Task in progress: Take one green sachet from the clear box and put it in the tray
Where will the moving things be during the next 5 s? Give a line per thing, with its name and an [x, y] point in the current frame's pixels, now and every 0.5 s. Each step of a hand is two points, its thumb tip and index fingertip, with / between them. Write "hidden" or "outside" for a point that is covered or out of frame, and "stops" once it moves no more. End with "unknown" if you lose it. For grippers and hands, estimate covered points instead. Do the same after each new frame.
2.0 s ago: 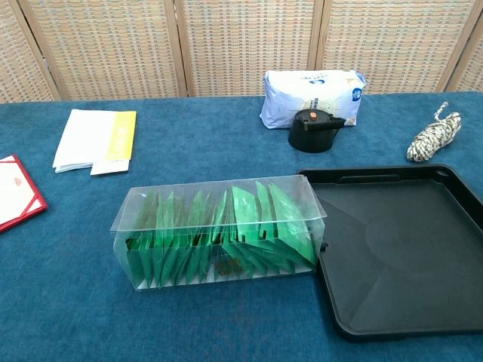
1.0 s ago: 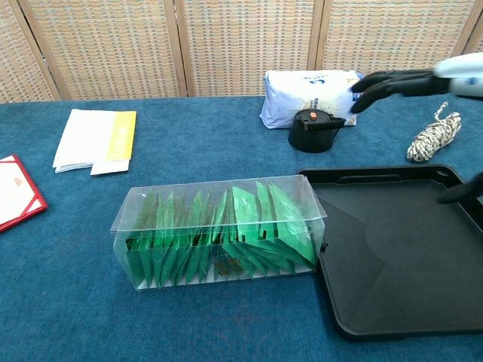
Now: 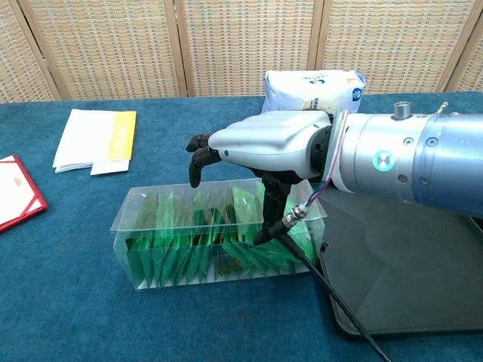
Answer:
clear plastic box with hinged lid: [219, 231] [219, 229] [205, 222] [205, 206] [205, 204] [205, 206] [205, 210] stops
green tea sachet: [201, 237] [201, 237] [190, 232] stops
five-fingered robot hand: [254, 242]/[195, 186] [247, 228]/[207, 190] [217, 182]/[193, 167] [192, 135]/[174, 123] [173, 129]/[152, 108] [186, 137]/[147, 95] [222, 137]/[174, 92] [255, 186]/[221, 161] [230, 210]/[203, 189] [202, 225]/[177, 210] [203, 219]/[183, 207]

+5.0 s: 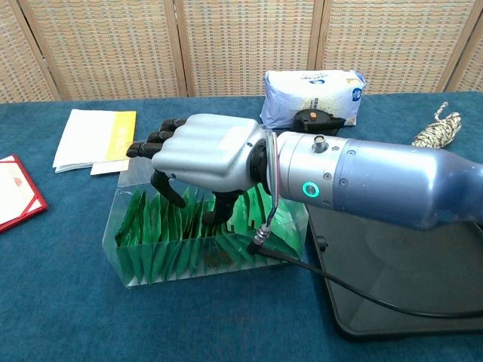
green tea sachet: [190, 232] [190, 232] [190, 232] [191, 229] [191, 228] [195, 224] [198, 218] [202, 213] [208, 207] [220, 209] [220, 207]
five-fingered robot hand: [203, 219]/[183, 207] [200, 212]/[189, 204] [202, 210]/[192, 204] [202, 202]/[193, 195] [200, 198]/[197, 195] [206, 195]/[204, 191] [208, 187]/[206, 183] [214, 179]/[213, 175] [230, 173]/[226, 170] [240, 179]/[235, 177] [241, 177]/[237, 174]

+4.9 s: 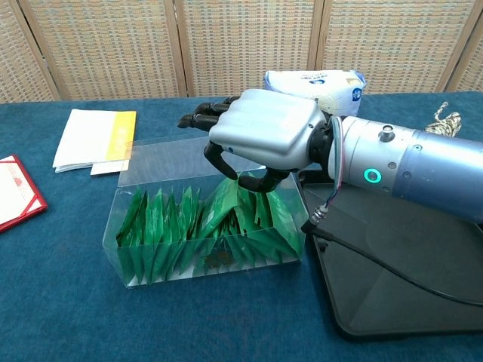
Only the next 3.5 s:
green tea sachet: [219, 209] [225, 198] [258, 160] [331, 121] [388, 148] [389, 189] [369, 209] [358, 221]
five-fingered robot hand: [239, 180]/[235, 178] [248, 162]/[244, 159] [270, 115]/[267, 111] [351, 73]/[348, 69] [412, 108]/[408, 103] [416, 150]/[412, 146] outside outside

